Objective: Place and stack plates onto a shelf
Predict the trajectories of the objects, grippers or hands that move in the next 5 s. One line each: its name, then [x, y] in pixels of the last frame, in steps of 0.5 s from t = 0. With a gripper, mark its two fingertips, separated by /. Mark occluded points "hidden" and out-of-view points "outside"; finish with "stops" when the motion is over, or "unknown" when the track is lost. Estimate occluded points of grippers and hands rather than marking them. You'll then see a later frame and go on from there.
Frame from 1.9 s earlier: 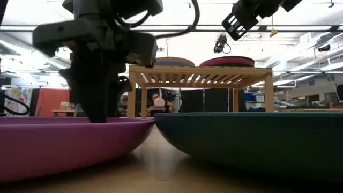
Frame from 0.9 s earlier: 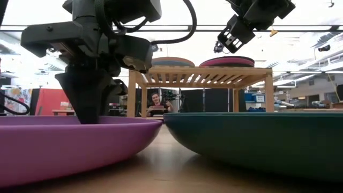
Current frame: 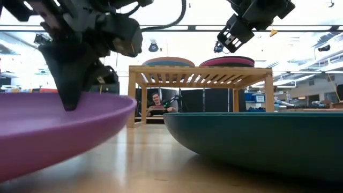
purple plate: [42, 131] [56, 24] [111, 18] [156, 16] [164, 29] [168, 43] [169, 52] [169, 54] [168, 57] [168, 60] [169, 60]
robot's left gripper: [72, 110]/[71, 109] [87, 57]/[86, 56] [126, 35]/[126, 34] [145, 42]/[145, 41] [152, 40]/[152, 40] [147, 54]/[148, 54] [149, 62]/[149, 61] [148, 62]/[148, 62] [147, 63]/[148, 63] [146, 65]/[149, 61] [145, 65]/[150, 59]
robot's right gripper: [245, 19]/[233, 32] [240, 25]/[230, 36] stops

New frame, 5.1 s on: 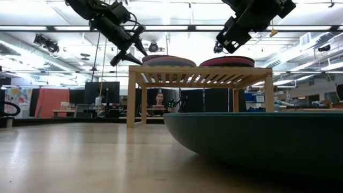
dark green plate: [284, 144] [284, 144] [284, 144] [284, 144] [284, 144] [284, 143] [285, 143] [285, 142] [287, 139] [287, 105] [275, 38]
robot's left gripper: [144, 64]/[149, 58] [143, 56]/[148, 49] [155, 37]/[157, 29] [160, 19]/[159, 8] [160, 12]/[158, 1] [160, 12]/[158, 1] [159, 12]/[158, 1] [159, 12]/[158, 1] [159, 12]/[158, 1] [153, 12]/[151, 1] [140, 27]/[136, 18]
robot's right gripper: [238, 25]/[228, 37] [238, 25]/[228, 37] [236, 22]/[228, 34] [249, 16]/[240, 31] [255, 29]/[245, 43] [255, 66]/[244, 78] [246, 102]/[238, 107] [253, 128]/[245, 130] [247, 126]/[247, 126] [235, 115]/[235, 115] [235, 65]/[235, 65]

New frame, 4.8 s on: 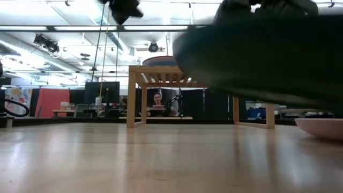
dark green plate: [284, 62] [263, 3] [222, 8] [223, 32] [225, 46] [225, 50] [226, 51] [226, 55] [226, 58] stops
robot's left gripper: [143, 14]/[139, 3] [138, 46]/[134, 38] stops
robot's right gripper: [232, 88]/[232, 88] [227, 29]/[227, 29] [228, 20]/[228, 20] [241, 33]/[241, 33] [244, 46]/[244, 46] [244, 50]/[244, 50] [245, 52]/[245, 52] [245, 54]/[246, 55] [243, 53]/[248, 55] [240, 51]/[248, 55] [233, 42]/[238, 49]

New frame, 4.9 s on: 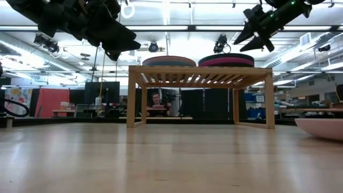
light pink plate: [333, 129] [333, 129] [333, 129] [333, 129] [333, 129] [333, 129] [334, 129] [332, 130] [283, 124] [222, 116] [186, 107]
robot's left gripper: [140, 44]/[135, 36] [140, 44]/[135, 36] [140, 44]/[135, 36] [140, 44]/[135, 36] [140, 44]/[135, 36] [140, 44]/[135, 36] [140, 44]/[135, 36] [140, 44]/[135, 35] [139, 45]/[136, 35] [138, 47]/[137, 33] [125, 69]/[127, 56]
robot's right gripper: [234, 44]/[240, 51] [228, 27]/[230, 38] outside/[232, 12] [264, 21]/[251, 39] [288, 83]/[271, 92] [306, 119]/[284, 122] [311, 125]/[297, 127] [310, 125]/[310, 125] [290, 123]/[290, 123] [232, 113]/[233, 113] [211, 105]/[211, 105]

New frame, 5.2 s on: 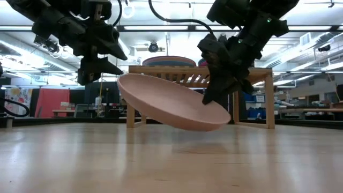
light pink plate: [174, 102] [161, 92] [155, 90] [153, 84] [151, 77] [148, 70] [142, 60] [140, 52] [123, 51] [95, 31] [103, 4]
robot's left gripper: [123, 72]/[126, 58] [123, 73]/[127, 60] [121, 75]/[124, 65] [122, 74]/[123, 68] [122, 72]/[123, 69] [121, 72]/[122, 69] [119, 74]/[119, 74] [116, 75]/[116, 74] [105, 82]/[105, 82] [91, 76]/[91, 75] [107, 47]/[107, 46]
robot's right gripper: [206, 103]/[206, 103] [196, 96]/[196, 96] [192, 93]/[193, 93] [189, 90]/[191, 91] [181, 78]/[184, 84] [176, 69]/[182, 80] [171, 54]/[175, 68] [171, 52]/[174, 66] [177, 54]/[181, 70] [198, 53]/[201, 72] [243, 55]/[244, 71]

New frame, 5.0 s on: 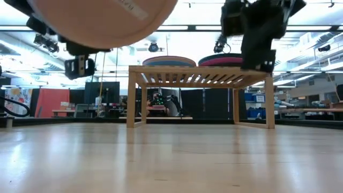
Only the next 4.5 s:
light pink plate: [103, 4] [128, 0] hidden [159, 26] [163, 43] [166, 56] [167, 59] stops
robot's left gripper: [107, 47]/[107, 46] [132, 10]/[132, 9] outside [140, 25]/[140, 25] [143, 56]/[143, 56] [145, 62]/[146, 62] [145, 62]/[146, 62] [143, 64]/[148, 60] [146, 58]/[151, 53] [148, 27]/[150, 21]
robot's right gripper: [243, 55]/[244, 71] outside/[252, 7] outside/[257, 12] [272, 15]/[261, 27] [272, 21]/[261, 33] [272, 21]/[261, 33] [272, 21]/[261, 33] [272, 21]/[261, 33] [273, 17]/[262, 29] outside/[266, 9]

